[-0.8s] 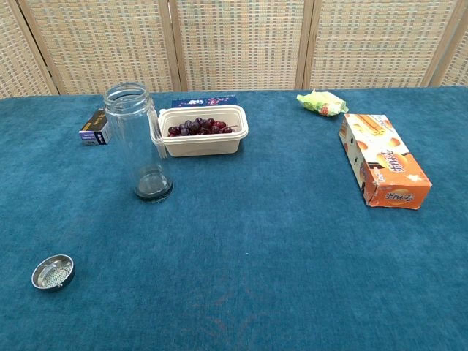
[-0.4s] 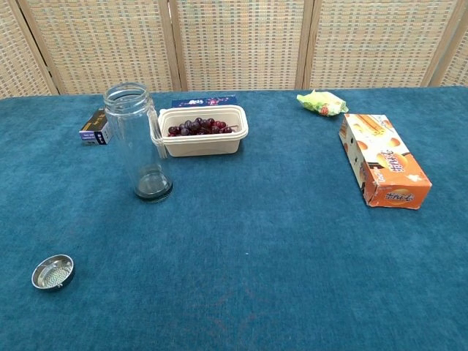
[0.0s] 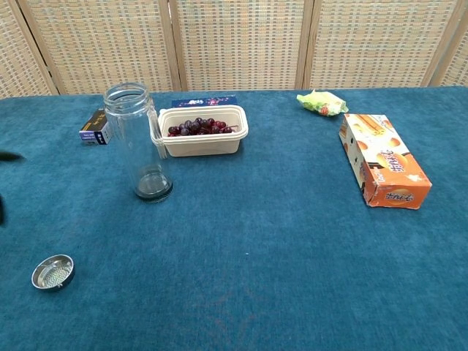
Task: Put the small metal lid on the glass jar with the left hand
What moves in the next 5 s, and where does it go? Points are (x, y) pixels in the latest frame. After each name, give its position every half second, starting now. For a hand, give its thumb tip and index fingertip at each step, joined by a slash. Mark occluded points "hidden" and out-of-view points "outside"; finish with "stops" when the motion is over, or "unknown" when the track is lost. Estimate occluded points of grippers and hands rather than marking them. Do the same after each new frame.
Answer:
small metal strainer lid: (53, 273) (53, 273) (53, 273) (53, 273) (53, 272) (54, 262) (55, 170) (71, 80) (99, 66) (113, 76) (123, 91)
black-fingered robot hand: (0, 252)/(1, 223) (23, 271)/(34, 250) (33, 273)/(46, 260) (38, 273)/(46, 264) (39, 270)/(46, 262) (39, 262)/(40, 257) (36, 168)/(37, 163) (52, 74)/(53, 69) (84, 58)/(83, 53) (100, 72)/(98, 68) (102, 78)/(113, 50)

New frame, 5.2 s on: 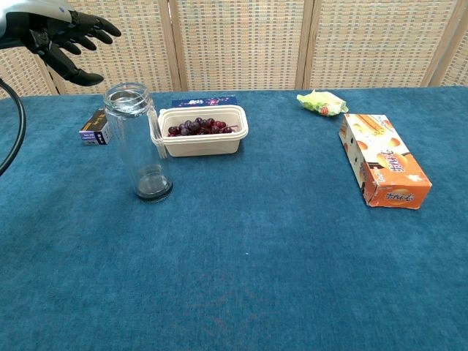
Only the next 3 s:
black-fingered robot hand: (102, 78)/(121, 34) (80, 70)/(105, 45) (67, 86)/(98, 87) (78, 69)/(112, 74) (92, 80)/(120, 93) (88, 85)/(113, 98) (85, 71)/(112, 85)

